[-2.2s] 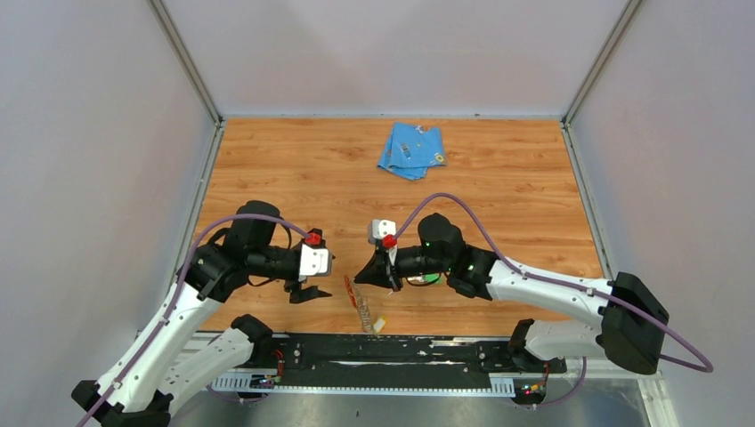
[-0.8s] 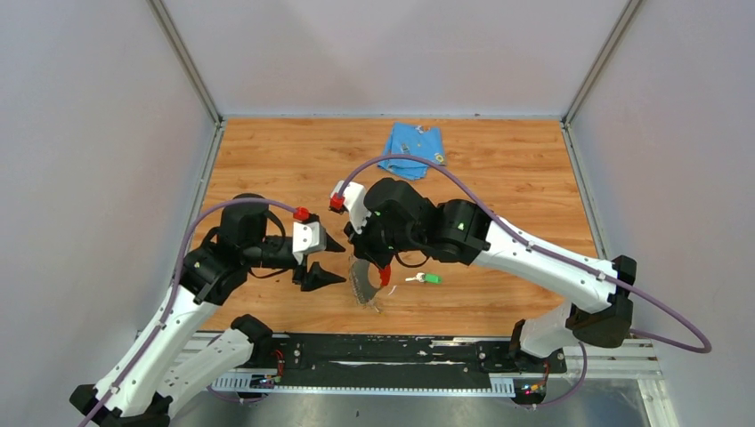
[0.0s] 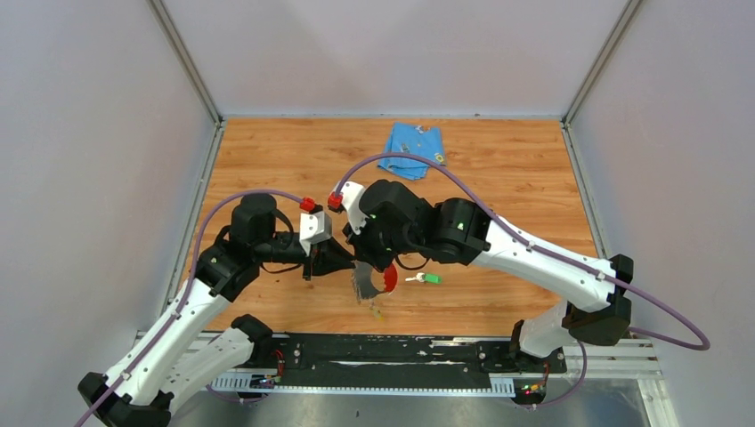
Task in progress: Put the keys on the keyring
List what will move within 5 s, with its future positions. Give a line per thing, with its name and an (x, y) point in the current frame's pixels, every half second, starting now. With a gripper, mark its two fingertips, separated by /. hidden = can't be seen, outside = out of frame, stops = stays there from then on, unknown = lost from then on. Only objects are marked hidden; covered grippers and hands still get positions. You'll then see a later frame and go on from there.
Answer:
metal keyring with red handle: (374, 280) (363, 270) (363, 267) (367, 253) (371, 254) (372, 253) (373, 253) (375, 254) (375, 258) (369, 272) (373, 283)
key with yellow tag: (376, 311) (348, 290) (360, 290) (365, 275) (366, 271) (362, 269) (362, 272) (362, 275) (367, 271) (364, 293) (377, 314)
robot's left gripper: (355, 259)/(356, 264) (350, 263)/(350, 263) (356, 247)/(359, 274) (342, 231)/(352, 256) (353, 236)/(361, 260) (356, 223)/(367, 246) (360, 224)/(372, 246) (351, 217)/(364, 234) (351, 218)/(368, 242) (354, 244)/(357, 266) (367, 255)/(369, 282)
robot's right gripper: (356, 257)/(356, 257) (360, 251)/(360, 251) (360, 244)/(360, 244) (363, 228)/(363, 228) (366, 230)/(366, 230) (367, 228)/(367, 228) (365, 226)/(365, 226) (369, 229)/(369, 229) (372, 231)/(372, 231) (370, 254)/(370, 254) (369, 255)/(369, 255)

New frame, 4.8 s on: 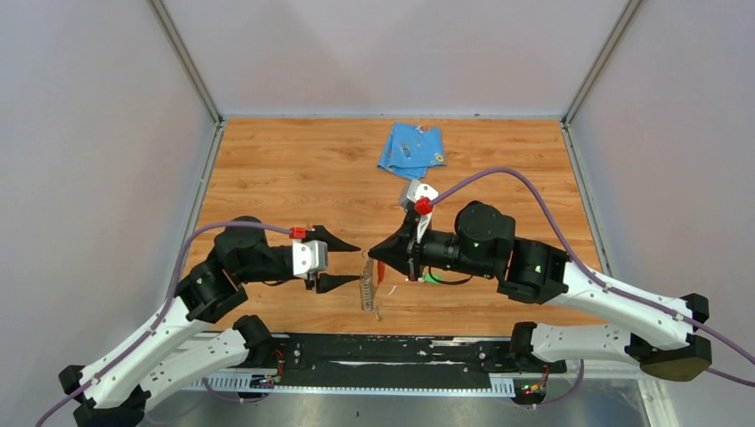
metal keyring with red handle: (372, 282) (375, 284) (371, 282) (365, 286) (369, 288) (372, 286) (372, 278) (367, 267) (364, 261) (363, 246) (368, 245)
key with yellow tag: (377, 314) (377, 316) (366, 301) (356, 320) (373, 315) (386, 306) (386, 300) (383, 293) (375, 288) (374, 277) (377, 272)
robot's left gripper: (361, 249)/(363, 275) (366, 253)/(369, 277) (361, 255)/(362, 268) (364, 254)/(364, 270) (364, 261)/(364, 269) (364, 264)/(364, 268) (366, 260)/(366, 260) (366, 250)/(366, 250) (365, 243)/(365, 243) (364, 240)/(364, 240) (363, 232)/(363, 232)
robot's right gripper: (368, 252)/(368, 252) (371, 255)/(371, 255) (370, 260)/(370, 260) (366, 261)/(366, 261) (364, 262)/(364, 262) (364, 263)/(364, 263) (364, 260)/(364, 260) (381, 262)/(395, 224) (369, 274)/(387, 237) (368, 254)/(377, 240) (372, 250)/(372, 249)

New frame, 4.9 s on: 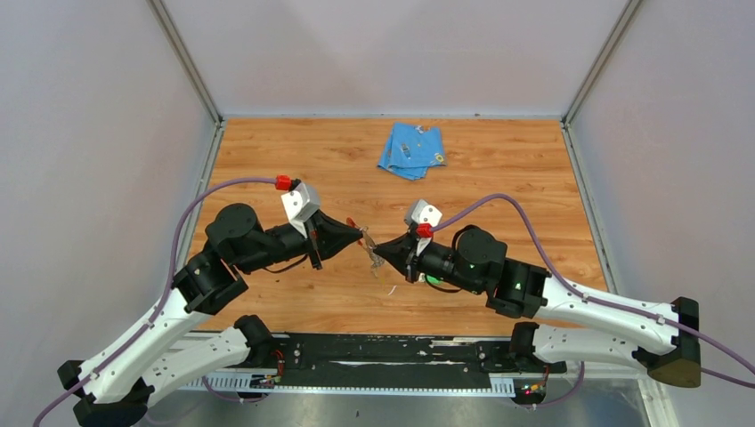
metal keyring with red handle: (367, 243) (374, 261) (371, 277) (371, 275) (370, 274) (369, 273) (369, 279) (368, 283) (371, 285) (374, 286) (368, 283)
key with yellow tag: (376, 270) (378, 289) (382, 313) (381, 311) (380, 309) (377, 307) (365, 303) (356, 301) (365, 308) (374, 315) (362, 302)
robot's left gripper: (363, 232)/(363, 232) (367, 247)/(367, 247) (369, 257)/(369, 257) (368, 255)/(368, 255) (368, 254)/(368, 254) (368, 249)/(368, 249) (369, 248)/(370, 264) (369, 258)/(369, 266) (370, 262)/(370, 267) (371, 267)/(371, 269) (371, 269)/(371, 269)
robot's right gripper: (373, 247)/(373, 247) (378, 257)/(386, 225) (378, 258)/(377, 231) (379, 263)/(375, 238) (373, 255)/(372, 244) (372, 250)/(372, 250) (372, 250)/(372, 250) (373, 265)/(373, 265) stops

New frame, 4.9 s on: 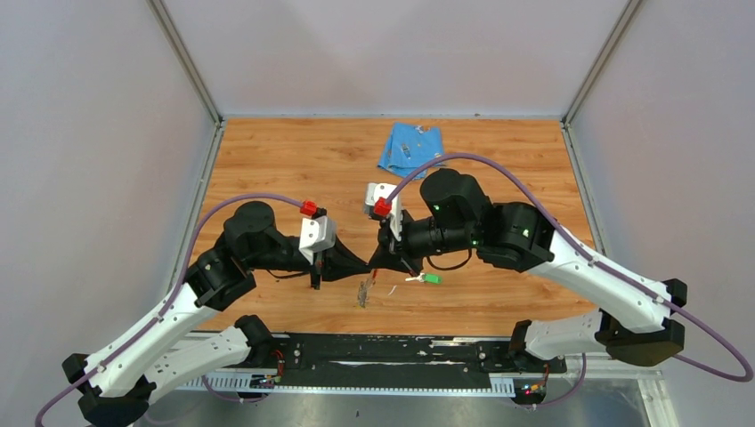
metal keyring with red handle: (368, 283) (364, 282) (366, 281) (366, 290) (366, 299) (363, 294) (360, 288) (355, 268) (355, 277) stops
key with yellow tag: (362, 302) (358, 306) (366, 312) (358, 324) (350, 336) (360, 328) (371, 320) (363, 289) (362, 301) (351, 297) (352, 302)
robot's left gripper: (371, 268)/(371, 268) (364, 274)/(364, 274) (357, 272)/(357, 272) (350, 295)/(350, 295) (363, 275)/(363, 275) (359, 258)/(359, 258) (352, 268)/(352, 268) stops
robot's right gripper: (369, 264)/(369, 264) (385, 273)/(391, 246) (408, 258)/(425, 241) (416, 254)/(432, 238) (416, 259)/(440, 251) (427, 280)/(444, 277) (423, 278)/(431, 277) (425, 280)/(428, 279) (427, 279)/(427, 279) (422, 276)/(422, 276) (430, 281)/(430, 281)

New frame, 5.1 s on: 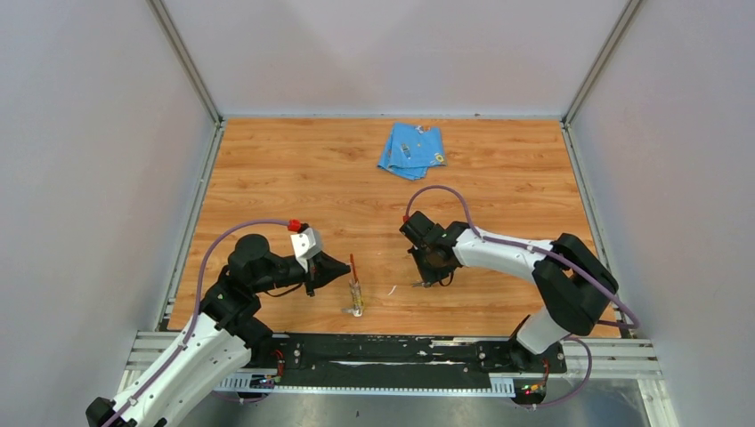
key with green tag: (426, 281) (426, 281) (426, 281) (426, 281) (426, 281) (426, 278) (426, 272) (413, 268) (381, 269) (356, 273) (352, 279)
key with yellow tag: (356, 309) (353, 307) (349, 303) (349, 302) (349, 302) (349, 301) (349, 299) (349, 298) (348, 296) (349, 297) (356, 301)
robot's right gripper: (430, 281)/(430, 281) (424, 280)/(429, 278) (424, 281)/(428, 280) (428, 281)/(429, 281) (426, 280)/(430, 278) (426, 279)/(427, 278) (425, 274)/(425, 274) (425, 271)/(425, 271) (380, 260)/(380, 260) (356, 267)/(356, 267) (354, 276)/(354, 276)

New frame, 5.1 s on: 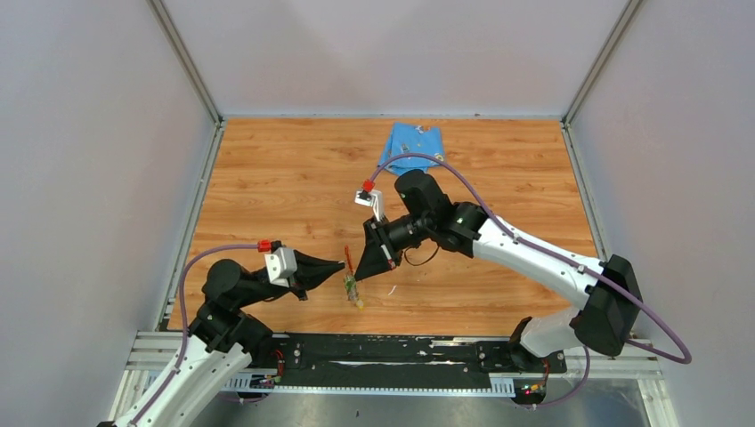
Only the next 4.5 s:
key with green tag: (350, 281) (353, 283) (353, 282) (355, 279) (356, 278) (356, 278) (356, 276) (364, 282) (376, 296) (376, 296)
robot's right gripper: (355, 277)/(355, 277) (355, 272)/(355, 272) (354, 271)/(354, 271) (354, 269)/(354, 269) (353, 268)/(353, 268) (353, 268)/(353, 268) (351, 266)/(351, 266) (350, 264)/(350, 264) (379, 268)/(386, 263) (381, 296)/(393, 280)

